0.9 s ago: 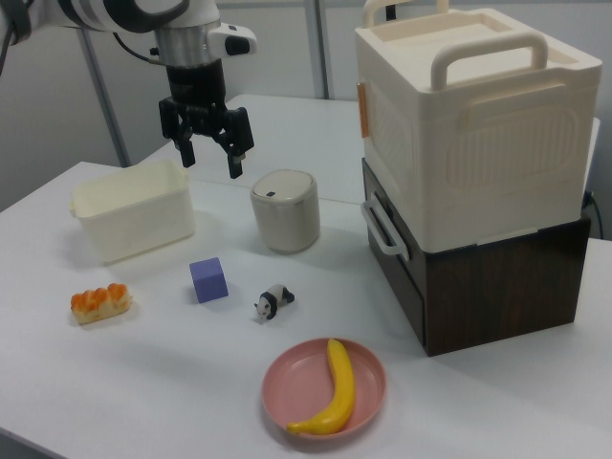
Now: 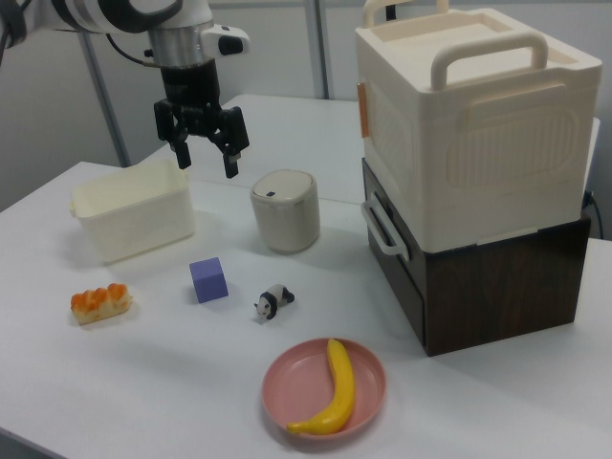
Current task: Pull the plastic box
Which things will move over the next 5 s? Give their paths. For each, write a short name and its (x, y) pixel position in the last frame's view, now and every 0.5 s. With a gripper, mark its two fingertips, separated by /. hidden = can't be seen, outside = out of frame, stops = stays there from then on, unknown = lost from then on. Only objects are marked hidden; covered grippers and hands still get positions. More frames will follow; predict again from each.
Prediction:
cream plastic box: (134, 210) (134, 210) (134, 210) (134, 210) (134, 210) (134, 210) (134, 210) (135, 212) (138, 218) (141, 224) (141, 224)
gripper: (231, 176)/(188, 169) (231, 176)/(188, 169) (231, 178)/(186, 171) (212, 181)/(165, 176) (196, 172)/(149, 176) (171, 169)/(128, 179) (153, 182)/(113, 195) (153, 200)/(115, 215) (161, 206)/(121, 220) (159, 208)/(118, 220) (157, 165)/(111, 171)

